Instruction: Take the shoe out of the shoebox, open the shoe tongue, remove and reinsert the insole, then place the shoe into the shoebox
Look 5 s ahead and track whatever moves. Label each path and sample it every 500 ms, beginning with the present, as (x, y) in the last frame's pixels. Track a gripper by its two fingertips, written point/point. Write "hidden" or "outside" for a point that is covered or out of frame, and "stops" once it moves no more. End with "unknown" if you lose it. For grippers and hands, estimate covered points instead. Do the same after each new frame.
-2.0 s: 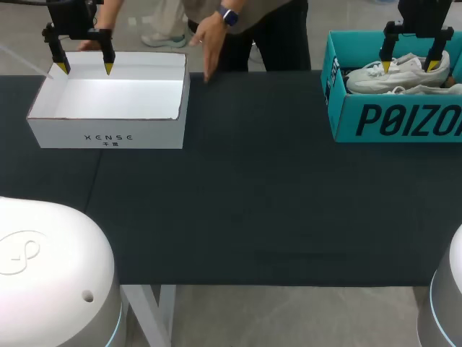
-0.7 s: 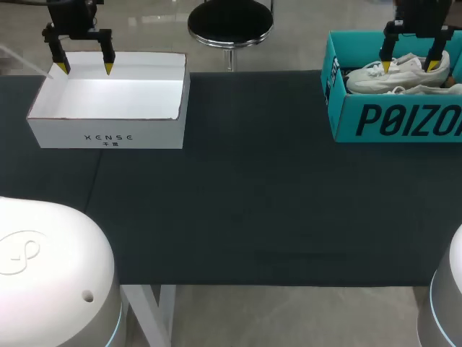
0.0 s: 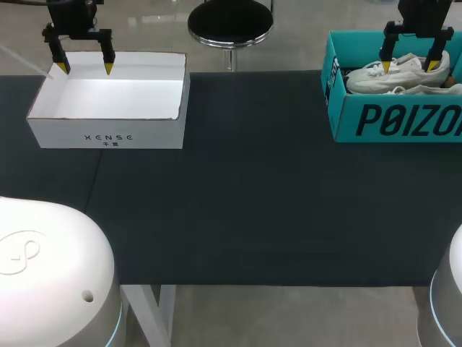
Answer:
white sneaker: (407, 103) (407, 103) (407, 103) (407, 103) (407, 103) (407, 103) (407, 103) (408, 103) (409, 99) (409, 89) (409, 79)
robot's right gripper: (386, 72)/(422, 71) (391, 74)/(427, 73) (424, 75)/(459, 76) (435, 70)/outside (440, 77)/outside (444, 89)/outside (443, 93)/outside (451, 96)/outside (461, 94)/outside (459, 80)/outside outside

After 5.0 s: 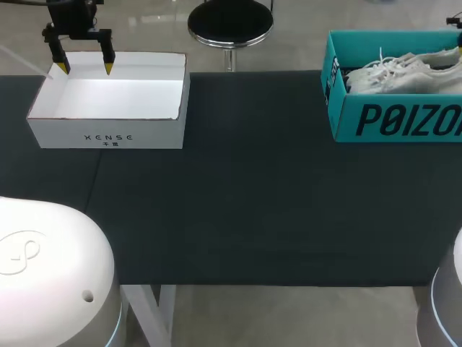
white sneaker: (409, 79) (408, 59) (399, 49) (353, 78) (310, 109) (285, 140) (279, 158) (278, 167) (278, 168) (275, 170) (272, 176)
robot's right gripper: outside outside outside (419, 41)/(423, 42) (369, 85)/(372, 86) (341, 125)/(345, 126) (336, 148)/(339, 149) (334, 155)/(337, 156) (332, 153)/(335, 154) (330, 156)/(333, 157) (327, 161)/(330, 162)

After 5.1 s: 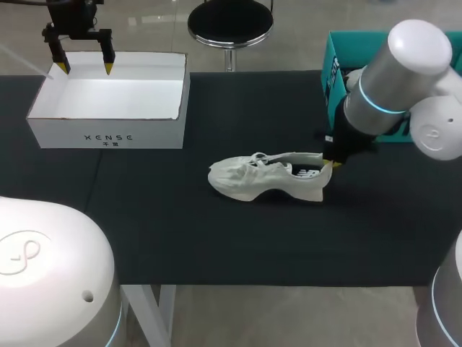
robot's right gripper: (326, 163)/(329, 164) (326, 171)/(329, 172) (320, 164)/(338, 168) (317, 149)/(352, 151) (322, 158)/(351, 146) (330, 164)/(353, 148) (360, 169)/(369, 143) (370, 171)/(368, 143) (370, 171)/(368, 142) (368, 168)/(366, 139) (386, 162)/(380, 132)

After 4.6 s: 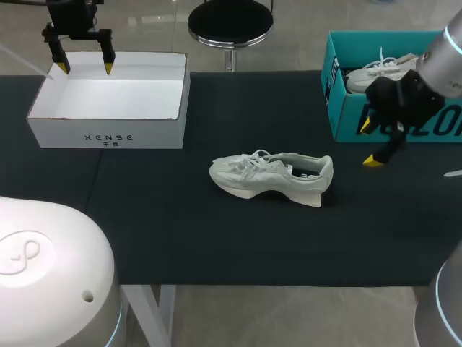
robot's right gripper: (367, 165)/(365, 136) (393, 163)/(387, 133) (433, 176)/(422, 143) (414, 174)/(408, 143) (382, 177)/(381, 147) (376, 185)/(375, 156) (361, 188)/(360, 161) (342, 196)/(342, 169) (329, 199)/(329, 171) (326, 200)/(326, 172) (324, 198)/(325, 171)

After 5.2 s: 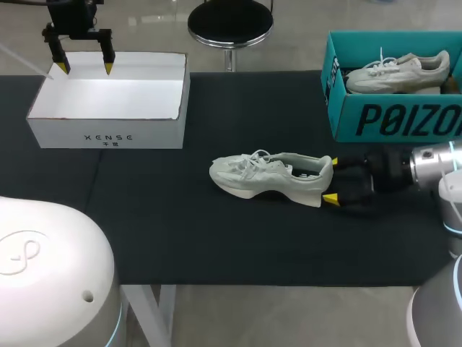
robot's left gripper: (71, 73)/(108, 73) (71, 73)/(108, 73) (71, 73)/(108, 73) (71, 73)/(108, 73) (71, 73)/(108, 73) (71, 73)/(108, 73) (71, 73)/(108, 73) (79, 71)/(116, 70) (143, 95)/(182, 93) (199, 130)/(237, 132) (237, 144)/(274, 150)
robot's right gripper: (324, 198)/(325, 171) (322, 194)/(323, 168) (321, 196)/(322, 169) (319, 198)/(320, 171) (315, 197)/(316, 171) stops

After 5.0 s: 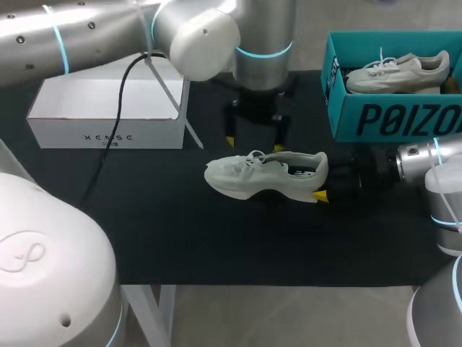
robot's left gripper: (237, 144)/(274, 150) (252, 148)/(287, 155) (255, 157)/(288, 165) (261, 161)/(277, 165) (268, 155)/(268, 155) (265, 160)/(286, 164) (261, 165)/(295, 171) (270, 163)/(282, 165) (266, 155)/(267, 155) (257, 148)/(258, 148) (257, 145)/(265, 146)

